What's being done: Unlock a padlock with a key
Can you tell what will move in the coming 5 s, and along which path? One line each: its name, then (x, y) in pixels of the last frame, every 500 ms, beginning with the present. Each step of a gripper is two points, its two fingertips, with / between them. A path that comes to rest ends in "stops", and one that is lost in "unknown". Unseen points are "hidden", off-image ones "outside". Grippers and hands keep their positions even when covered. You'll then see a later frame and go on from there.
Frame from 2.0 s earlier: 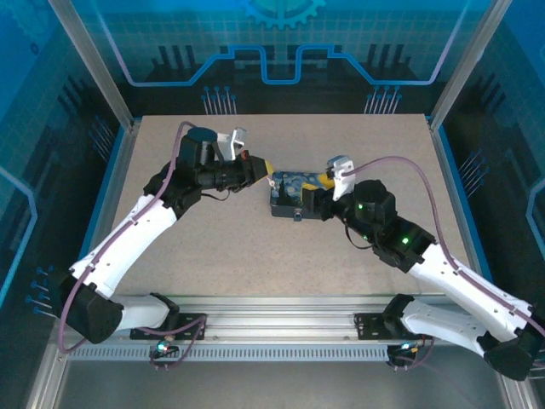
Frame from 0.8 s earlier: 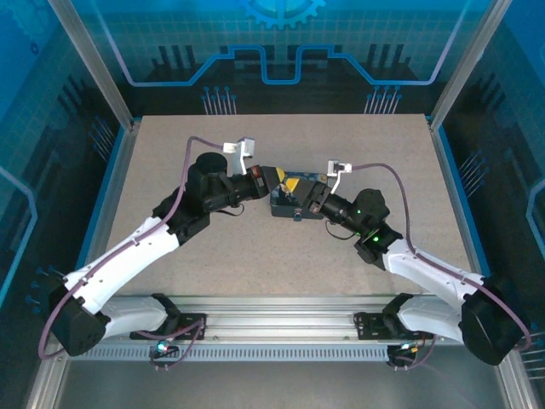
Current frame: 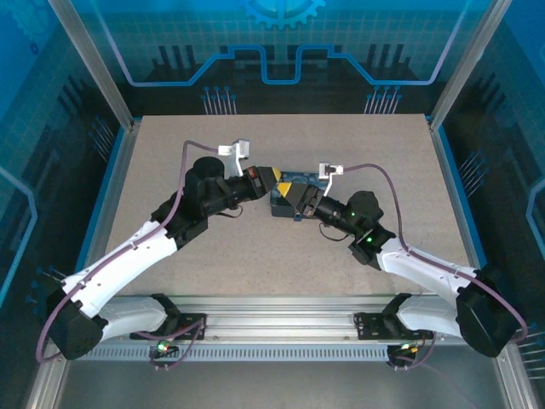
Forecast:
blue Starry Night tin box: (299, 194) (299, 194) (299, 194) (299, 194) (299, 194) (299, 194) (299, 194) (295, 195) (287, 198) stops
small padlock: (297, 216) (297, 216) (297, 216) (297, 216) (297, 216) (297, 216) (297, 216) (292, 216) (284, 219) stops
small silver key: (278, 184) (275, 182) (273, 182) (274, 182) (310, 183) hidden hidden hidden hidden hidden hidden
robot's left gripper: (275, 168)/(275, 168) (271, 166)/(271, 166) (268, 165)/(268, 165) (266, 166)/(270, 165) (249, 176)/(273, 171) (246, 189)/(269, 181) (259, 181)/(281, 172) (267, 180)/(286, 173) (254, 188)/(273, 179) (231, 198)/(252, 190) (250, 224)/(272, 222)
robot's right gripper: (282, 183)/(283, 185) (282, 180)/(282, 182) (278, 182)/(278, 183) (280, 182)/(280, 183) (318, 184)/(318, 185) (359, 193)/(360, 193) (352, 188)/(353, 188) (336, 195)/(336, 195) (322, 202)/(322, 202) (334, 195)/(335, 195) (332, 177)/(332, 177)

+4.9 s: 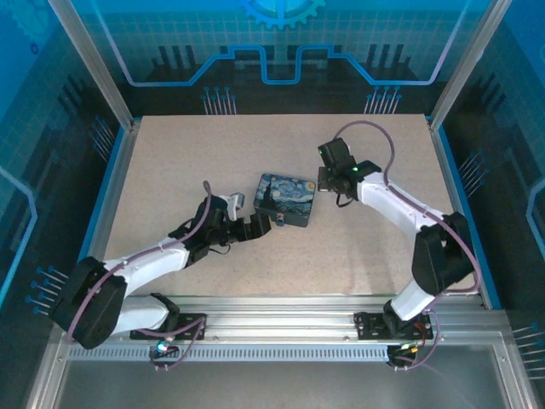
robot's left gripper: (248, 223)/(269, 220) (263, 223)/(284, 227) (271, 214)/(292, 221) (276, 214)/(297, 222) (276, 211)/(298, 219) (282, 213)/(297, 219) (286, 218)/(298, 221) (285, 218)/(296, 221) (278, 219)/(285, 220) (281, 217)/(293, 219) (284, 215)/(297, 217)
robot's right gripper: (334, 178)/(334, 178) (331, 181)/(331, 181) (325, 182)/(325, 182) (322, 180)/(322, 180) (319, 180)/(319, 180) (318, 180)/(319, 180) stops

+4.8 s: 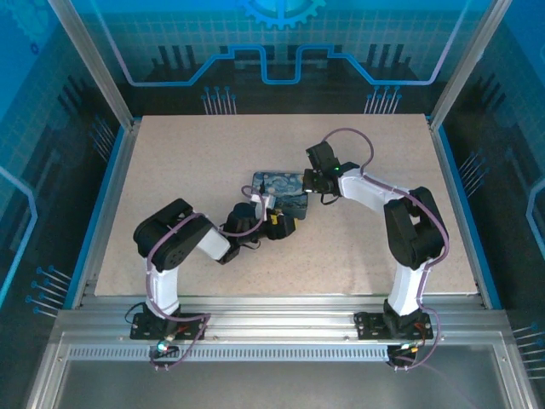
small padlock: hidden hidden hidden hidden hidden (280, 214) (282, 212) (284, 208) stops
small silver key: hidden hidden hidden hidden hidden hidden hidden (313, 213) (309, 208) (313, 212) (300, 219)
robot's left gripper: (283, 215)/(296, 218) (281, 216)/(291, 217) (280, 218)/(287, 218) (280, 218)/(282, 219) (278, 219)/(279, 219) (276, 216)/(277, 215) (279, 213)/(280, 212) (283, 208)/(284, 207) (284, 205)/(285, 204) stops
robot's right gripper: (315, 182)/(315, 182) (314, 183)/(315, 183) (313, 183)/(314, 184) (313, 184)/(314, 184) (313, 184)/(313, 184) (324, 194)/(325, 194) (331, 197)/(332, 197) (319, 212)/(319, 212) (315, 208)/(315, 208) (320, 205)/(320, 205) (305, 220)/(305, 220)

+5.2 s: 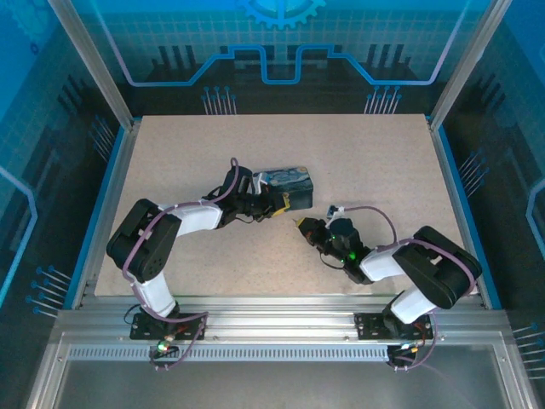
small silver key: (295, 221) (293, 212) (291, 213) (292, 212) stops
robot's right gripper: (301, 221)/(301, 221) (301, 214)/(301, 214) (298, 215)/(298, 215) (297, 213)/(297, 213) (299, 213)/(299, 213) (299, 213)/(299, 213) (299, 213)/(299, 213) (299, 215)/(299, 215) (299, 213)/(299, 213) (299, 212)/(299, 212) (296, 210)/(296, 210)

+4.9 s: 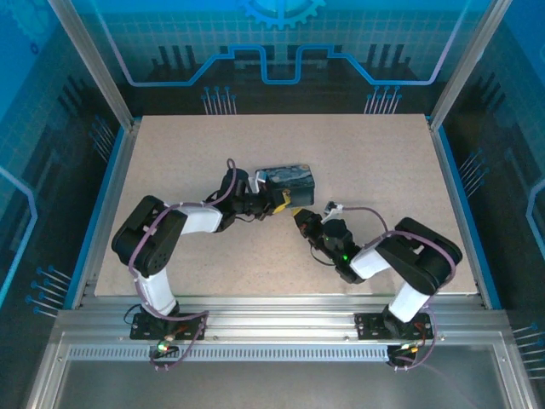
robot's left gripper: (287, 199)/(288, 198) (283, 197)/(283, 196) (281, 196)/(282, 196) (280, 196)/(281, 196) (283, 207)/(284, 207) (283, 208)/(284, 207) (283, 208)/(284, 207) (284, 208)/(284, 207) (284, 207)/(285, 206) (283, 208)/(284, 207) (280, 211)/(285, 207)
robot's right gripper: (298, 210)/(298, 210) (291, 209)/(291, 209) (289, 204)/(289, 204) (288, 204)/(288, 204) (297, 209)/(299, 215) (304, 222)/(311, 226) (290, 218)/(303, 217) (283, 217)/(294, 214) (283, 218)/(294, 214) (289, 217)/(289, 217) (288, 219)/(288, 219)

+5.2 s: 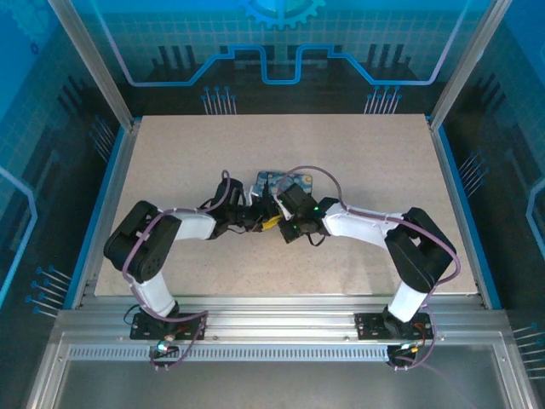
robot's left gripper: (276, 216)/(281, 211) (263, 211)/(269, 204) (251, 210)/(260, 203) (249, 213)/(259, 205) (248, 213)/(259, 205) (243, 216)/(254, 208) (237, 218)/(251, 209) (231, 226)/(252, 215) (239, 221)/(260, 215) stops
robot's right gripper: (289, 226)/(289, 226) (288, 227)/(289, 227) (292, 230)/(293, 230) (295, 228)/(295, 227) (293, 224)/(293, 223) (286, 224)/(286, 223) (289, 213)/(289, 213) (321, 195)/(321, 195) (360, 197)/(361, 197) (357, 204)/(358, 204) (347, 204)/(355, 203)

